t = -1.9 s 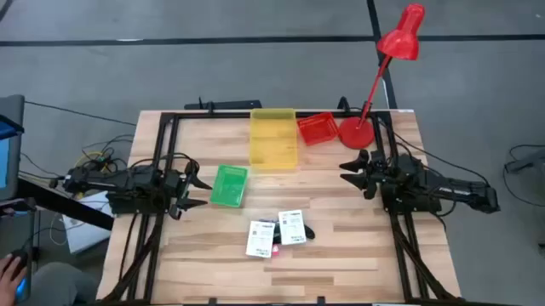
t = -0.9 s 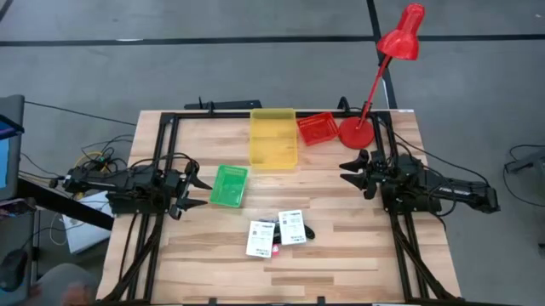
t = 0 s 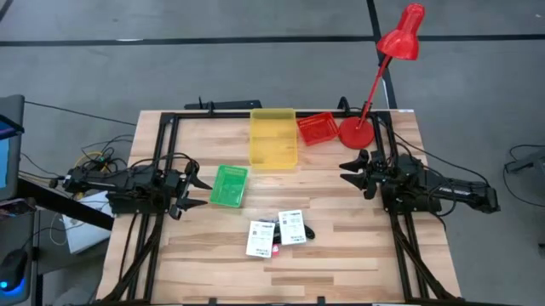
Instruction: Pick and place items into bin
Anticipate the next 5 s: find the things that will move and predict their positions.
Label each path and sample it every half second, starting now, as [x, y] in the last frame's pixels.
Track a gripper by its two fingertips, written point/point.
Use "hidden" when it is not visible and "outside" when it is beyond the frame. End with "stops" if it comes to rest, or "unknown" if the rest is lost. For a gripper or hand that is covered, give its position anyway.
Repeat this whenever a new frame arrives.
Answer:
robot's right gripper: [340, 175]/[339, 166] [340, 175]/[339, 166] [340, 175]/[339, 166] [340, 175]/[339, 166] [340, 175]/[339, 166] [340, 175]/[339, 166] [340, 175]/[339, 166] [340, 175]/[339, 166] [347, 159]/[347, 150] [373, 130]/[373, 124] [401, 157]/[392, 144]

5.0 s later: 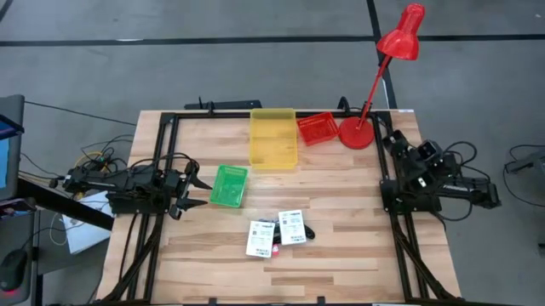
robot's right gripper: [401, 157]/[392, 144] [375, 204]/[363, 189] [355, 229]/[348, 213] [343, 230]/[342, 219] [339, 246]/[337, 232] [328, 244]/[326, 235] [318, 252]/[315, 247] [312, 247]/[309, 242] [310, 248]/[306, 244] [307, 246]/[303, 242] [304, 242]/[300, 237]

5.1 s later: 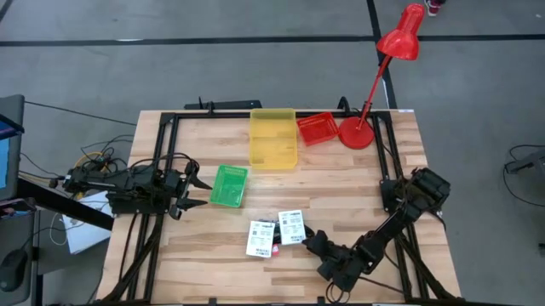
white printed card: [292, 227] [292, 227] [292, 227] [291, 226] [290, 225] [289, 221] [287, 206] [295, 183] [304, 161] [309, 134] [311, 112]
robot's right gripper: [303, 241]/[299, 236] [300, 237]/[296, 232] [299, 236]/[295, 230] [298, 234]/[294, 229] [296, 232]/[296, 231] [295, 229]/[295, 229] [290, 219]/[290, 218] [294, 205]/[293, 205] [308, 170]/[308, 169] [316, 137]/[316, 136] [314, 115]/[315, 114]

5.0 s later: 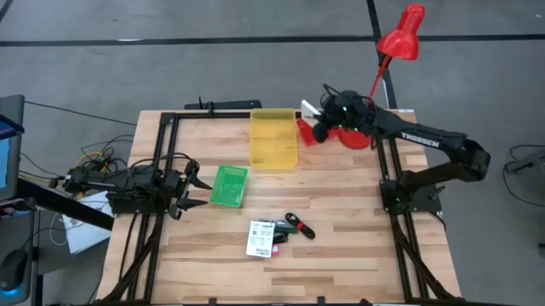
white printed card: [311, 112] [307, 114] [309, 115] [310, 117] [311, 119] [314, 127] [317, 134] stops
robot's left gripper: [212, 190]/[208, 202] [212, 190]/[208, 202] [212, 190]/[208, 202] [212, 190]/[208, 202] [212, 190]/[208, 202] [212, 190]/[208, 202] [212, 190]/[208, 202] [212, 190]/[208, 202] [212, 190]/[208, 202] [213, 179]/[211, 191] [212, 178]/[211, 190]
robot's right gripper: [314, 115]/[315, 114] [309, 119]/[309, 118] [312, 118]/[313, 118] [313, 120]/[315, 118] [313, 122]/[316, 119] [310, 124]/[318, 116] [324, 127]/[328, 118] [338, 173]/[338, 164] [322, 195]/[321, 188] [320, 190]/[319, 183] [319, 191]/[318, 184]

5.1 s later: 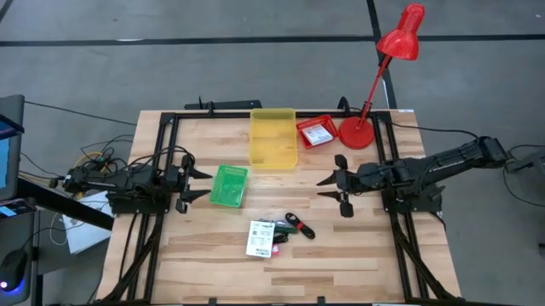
robot's left gripper: [212, 178]/[211, 190] [211, 175]/[210, 187] [211, 170]/[211, 181] [213, 181]/[212, 193] [225, 188]/[224, 201] [234, 208]/[231, 221] [237, 221]/[234, 232] [247, 245]/[243, 253] [245, 244]/[241, 253] [245, 244]/[240, 251] [246, 240]/[243, 246]
robot's right gripper: [317, 193]/[316, 185] [301, 197]/[301, 190] [293, 186]/[294, 179] [293, 183]/[295, 177] [294, 190]/[295, 183] [296, 194]/[297, 187] [297, 201]/[298, 194] [302, 215]/[301, 208] [307, 228]/[306, 220] stops

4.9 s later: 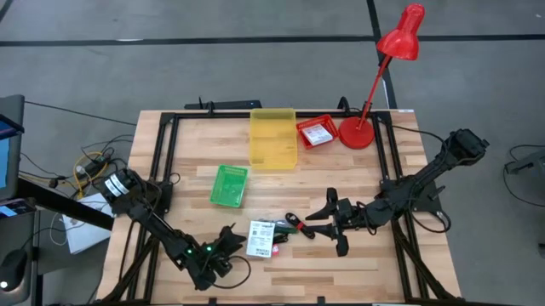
white printed card: [261, 239] [261, 239] [261, 239] [261, 239] [261, 238] [261, 237] [259, 234] [261, 233] [267, 232] [275, 232] [277, 230]
robot's left gripper: [246, 240]/[243, 246] [249, 244]/[245, 249] [251, 244]/[247, 249] [253, 244]/[249, 249] [254, 243]/[249, 249] [252, 244]/[250, 246] [249, 244]/[249, 244] [253, 242]/[253, 242] [260, 242]/[260, 242] [266, 241]/[266, 242] [267, 239]/[267, 239]
robot's right gripper: [307, 227]/[306, 220] [307, 227]/[306, 220] [307, 227]/[306, 220] [307, 227]/[306, 220] [307, 227]/[306, 220] [307, 227]/[306, 220] [306, 227]/[305, 219] [303, 216]/[303, 209] [297, 207]/[298, 204] [297, 212]/[297, 208] [295, 215]/[296, 210]

